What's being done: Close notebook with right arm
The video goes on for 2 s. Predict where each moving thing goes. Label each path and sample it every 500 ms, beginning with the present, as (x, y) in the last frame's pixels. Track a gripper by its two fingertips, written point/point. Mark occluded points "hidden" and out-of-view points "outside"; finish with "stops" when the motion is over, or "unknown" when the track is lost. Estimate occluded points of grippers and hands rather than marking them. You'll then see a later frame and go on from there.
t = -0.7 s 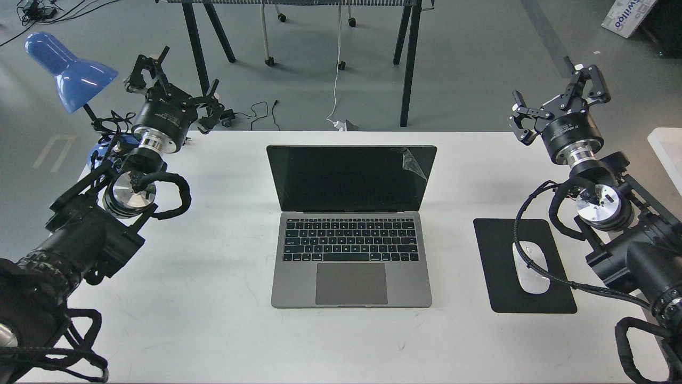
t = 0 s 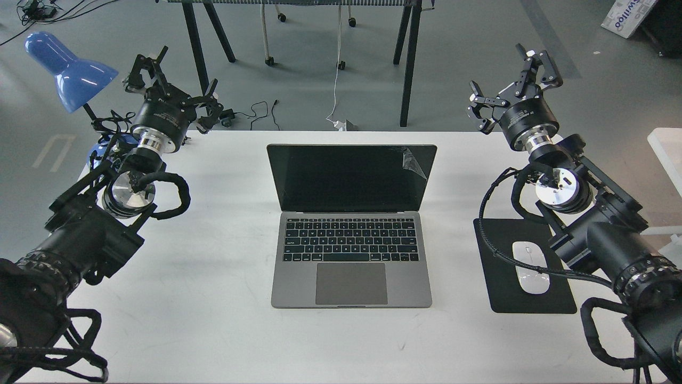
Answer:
gray laptop: (351, 224) (351, 226) (351, 243) (351, 251) (351, 259)
robot's right gripper: (518, 47)/(475, 81) (438, 67)/(405, 105) (412, 124)/(389, 166) (384, 211)/(381, 252) (390, 223)/(390, 262)

